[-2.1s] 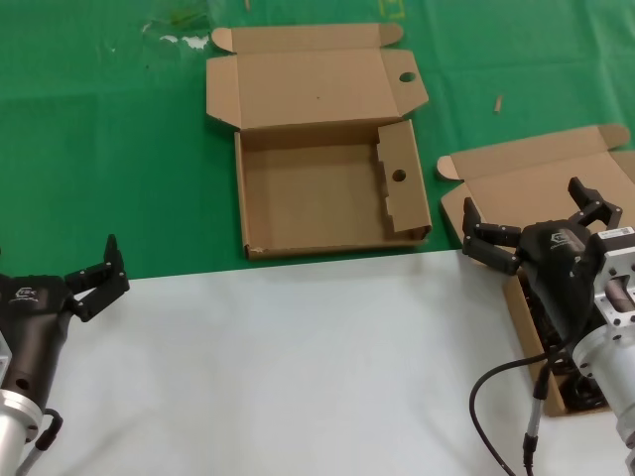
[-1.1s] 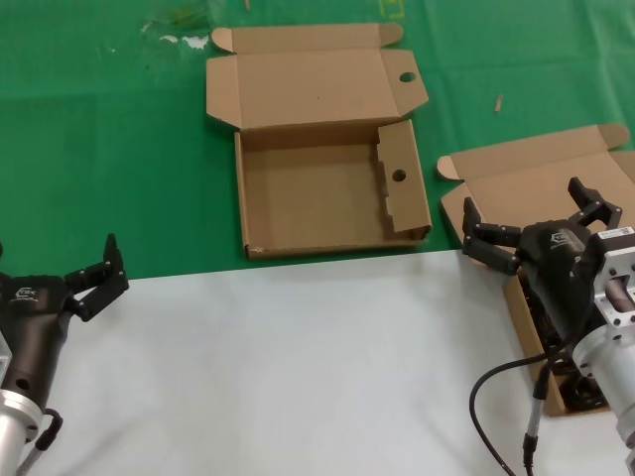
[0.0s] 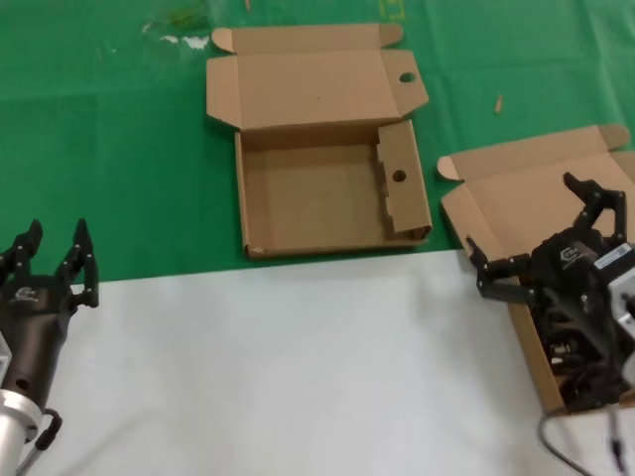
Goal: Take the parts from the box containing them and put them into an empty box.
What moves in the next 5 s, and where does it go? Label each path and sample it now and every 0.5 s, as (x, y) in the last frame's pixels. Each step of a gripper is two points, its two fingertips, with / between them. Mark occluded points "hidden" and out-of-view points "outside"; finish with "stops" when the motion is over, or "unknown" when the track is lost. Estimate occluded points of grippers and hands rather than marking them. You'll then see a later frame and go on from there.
left gripper: (37, 221)/(81, 220) (43, 221)/(75, 220) (49, 220)/(69, 220) (56, 220)/(62, 220) stops
right gripper: (468, 238)/(567, 175) outside outside outside outside outside outside outside outside (630, 278)/(633, 332) (611, 277)/(633, 339)

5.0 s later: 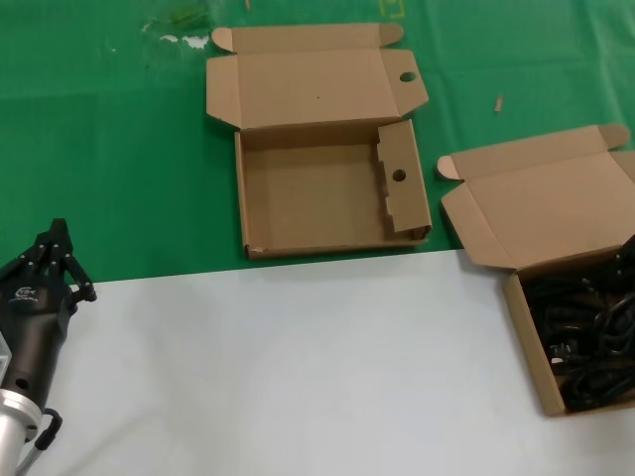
bundled black power cable: (623, 323) (623, 323) (623, 323) (621, 324) (624, 301) (538, 218) (429, 121) (367, 148) (306, 175) (304, 178) (304, 179)
right gripper: (611, 277)/(633, 339) (609, 280)/(633, 342) (622, 294)/(633, 335) (626, 309)/(633, 329) (623, 293)/(633, 307) (526, 207)/(535, 222) (405, 107)/(412, 122) (343, 134)/(352, 149) (282, 161)/(292, 177) (285, 140)/(311, 182) (291, 118)/(322, 186)

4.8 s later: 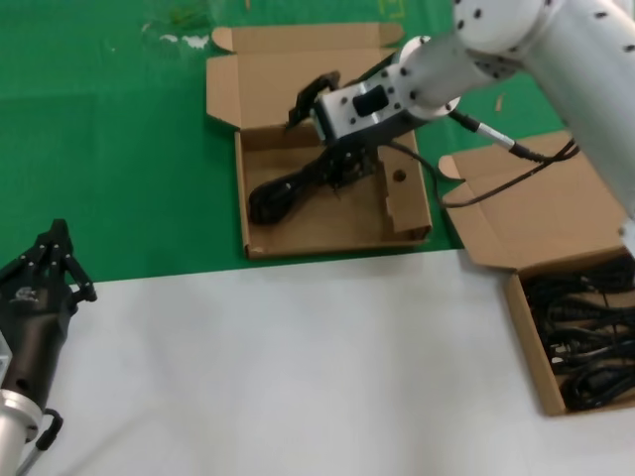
left gripper: (56, 220)/(62, 220) (51, 220)/(67, 220) (46, 220)/(71, 219) (37, 224)/(79, 221) (22, 233)/(92, 227) (6, 242)/(106, 233) (0, 246)/(111, 235) stops
right gripper: (287, 127)/(322, 185) (299, 106)/(321, 187) (310, 84)/(320, 189) (332, 74)/(322, 187) (367, 79)/(329, 178) (402, 84)/(337, 170) (447, 105)/(365, 173) (500, 135)/(408, 184) (552, 166)/(450, 194) (573, 178)/(467, 198) (573, 178)/(467, 198)

